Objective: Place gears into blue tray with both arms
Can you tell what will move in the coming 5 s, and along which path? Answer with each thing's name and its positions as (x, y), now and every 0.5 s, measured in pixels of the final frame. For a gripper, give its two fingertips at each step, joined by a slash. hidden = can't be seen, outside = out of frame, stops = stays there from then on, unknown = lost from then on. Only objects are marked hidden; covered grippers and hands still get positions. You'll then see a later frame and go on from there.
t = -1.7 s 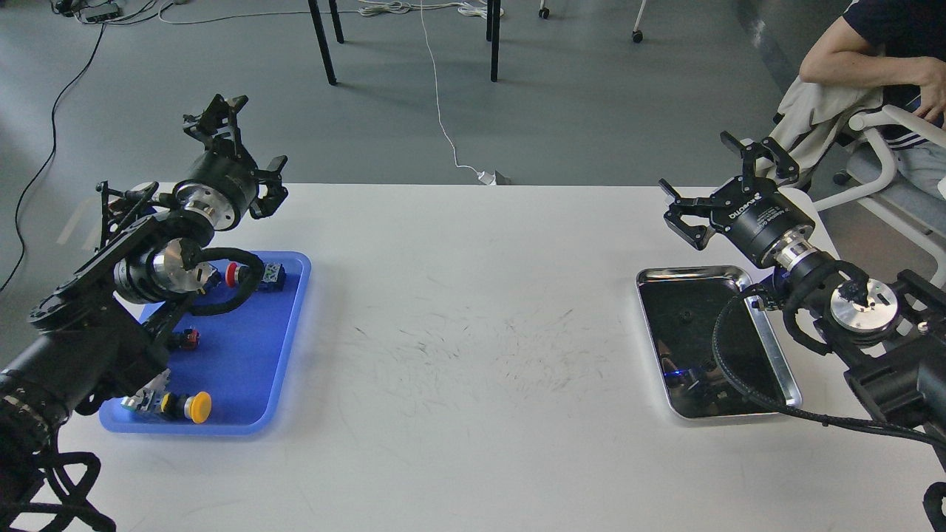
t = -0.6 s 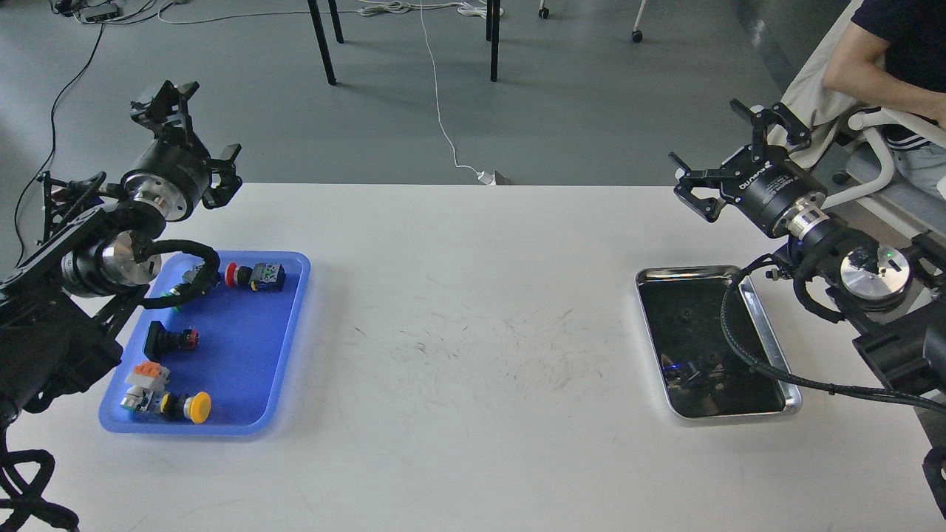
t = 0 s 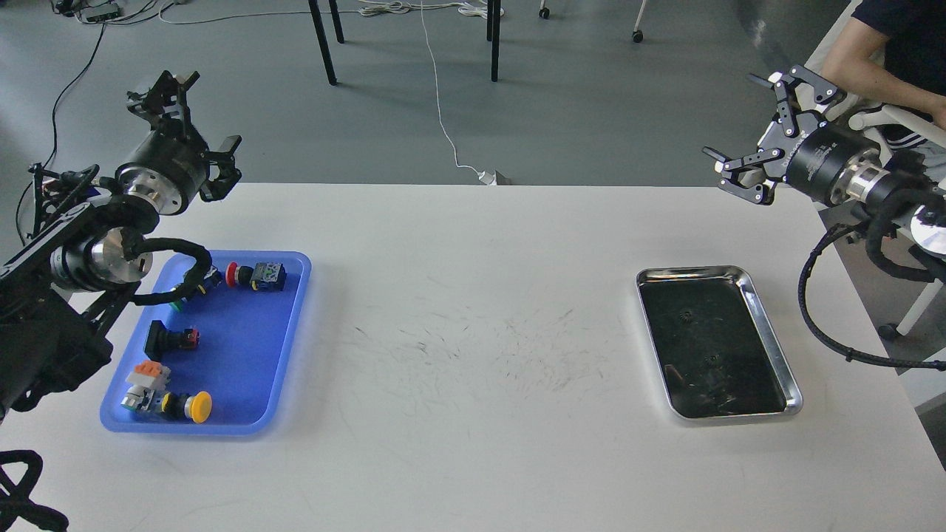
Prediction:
small black gear: (686, 315) (686, 315) (686, 315) (686, 315) (682, 316) (676, 306) (612, 279) (485, 273) (439, 322) (435, 357) (440, 363)
robot's left gripper: (190, 78)/(232, 136) (187, 74)/(230, 131) (179, 73)/(223, 130) (174, 79)/(218, 136) (163, 77)/(207, 134) (158, 76)/(203, 133) (151, 74)/(196, 131) (139, 70)/(185, 128) (129, 67)/(177, 126) stops
robot's right gripper: (750, 77)/(709, 144) (681, 199)/(731, 232) (696, 291)/(758, 296) (672, 314)/(730, 313) (675, 317)/(719, 315) (690, 320)/(691, 320) (656, 262)/(657, 262) (431, 290)/(431, 290) (431, 311)/(432, 311) (433, 356)/(438, 358) (416, 341)/(460, 363)

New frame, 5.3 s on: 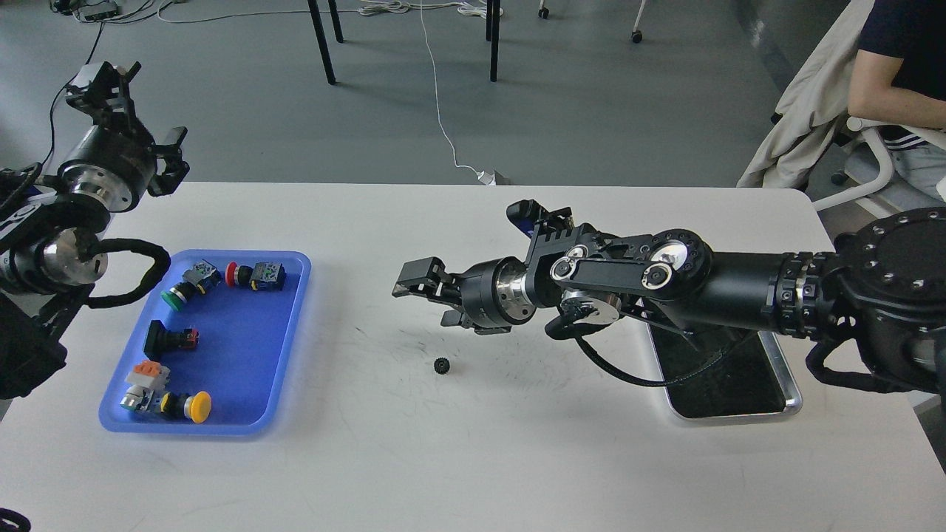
robot's left gripper: (129, 69)/(176, 127) (162, 54)/(201, 117) (285, 63)/(296, 126) (313, 68)/(320, 130) (378, 237)/(345, 253) (434, 369)/(392, 338) (462, 378)/(423, 348) (461, 376)/(435, 357) (455, 371)/(436, 358) (450, 369)/(436, 359) (445, 365)/(442, 363)
robot's right gripper: (396, 282)/(440, 312) (464, 92)/(495, 148) (896, 39)/(849, 123) (878, 249)/(893, 311) (781, 236)/(790, 296) (790, 192)/(783, 258) (805, 209)/(789, 272) (787, 266)/(783, 324) (731, 317)/(745, 369) (712, 332)/(731, 379) (712, 318)/(732, 366)

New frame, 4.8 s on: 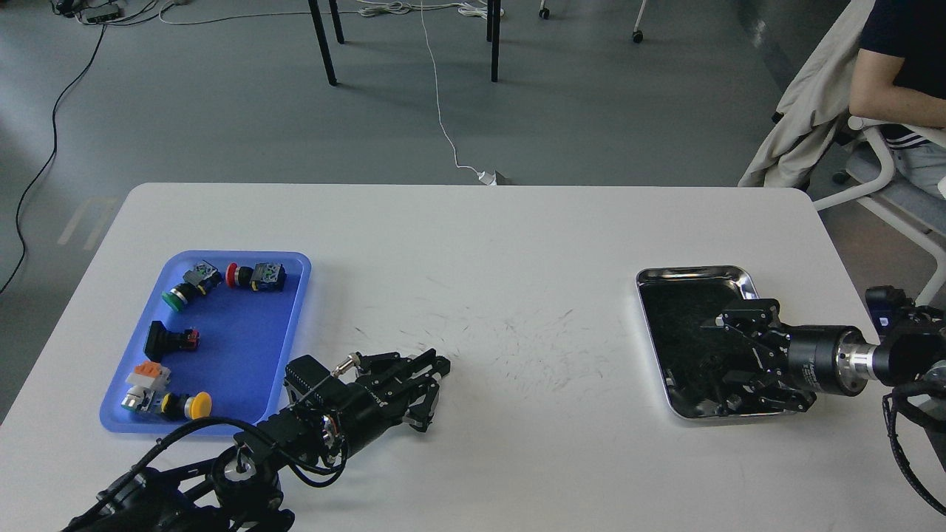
small black gear: (440, 364) (413, 336) (315, 319) hidden hidden (254, 331) stops
small black gear: (711, 358) (711, 358) (711, 358) (711, 358) (711, 358) (705, 355) (675, 346) (568, 326) (460, 305) (448, 319) (402, 339)
robot's left gripper: (447, 366)/(439, 361) (444, 359)/(442, 357) (298, 307)/(295, 305) (269, 326)/(220, 310) (261, 265)/(210, 253) (264, 253)/(213, 241) (262, 250)/(210, 239) (262, 251)/(211, 240) (256, 227)/(205, 223) (255, 219)/(205, 217) (255, 218)/(205, 216)
robot's right gripper: (705, 325)/(725, 373) (714, 319)/(735, 367) (715, 317)/(738, 365) (703, 328)/(740, 369) (685, 323)/(730, 351) (695, 345)/(728, 360) (702, 356)/(703, 356) (663, 280)/(664, 280) (434, 298)/(435, 298) (456, 312)/(467, 318) (413, 325)/(461, 355)

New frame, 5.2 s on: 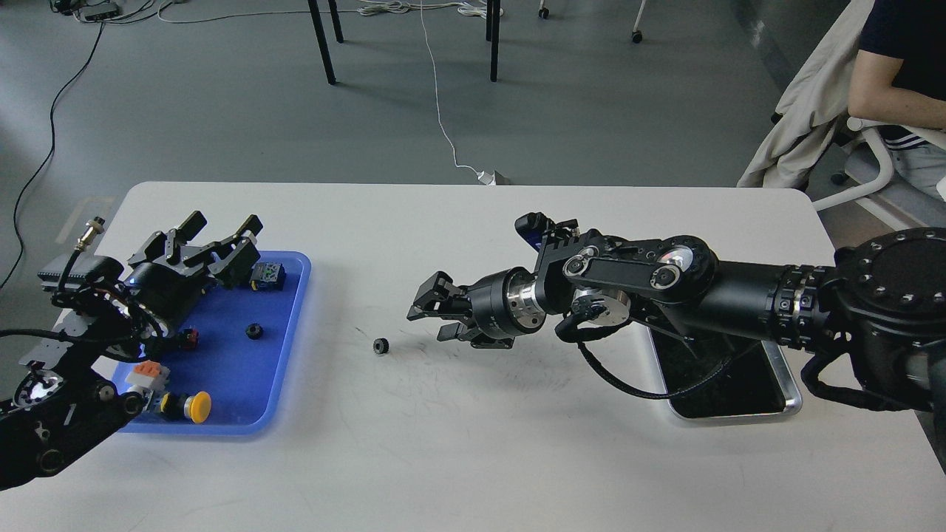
small black gear: (380, 346) (375, 375) (377, 391) (378, 393) (378, 393) (363, 383) (315, 351) (267, 319) (249, 358) (218, 416) (214, 417)
robot's left gripper: (255, 219)/(205, 217) (256, 219)/(206, 217) (281, 220)/(241, 228) (380, 355)/(339, 332) (412, 412)/(376, 369) (385, 389)/(378, 381) (336, 303)/(334, 301) (258, 287)/(253, 285) (263, 309)/(214, 297) (259, 293)/(209, 283) (260, 285)/(210, 275)
robot's right gripper: (406, 303)/(453, 337) (413, 193)/(446, 246) (734, 104)/(694, 167) (781, 182)/(727, 228) (766, 186)/(713, 231) stops

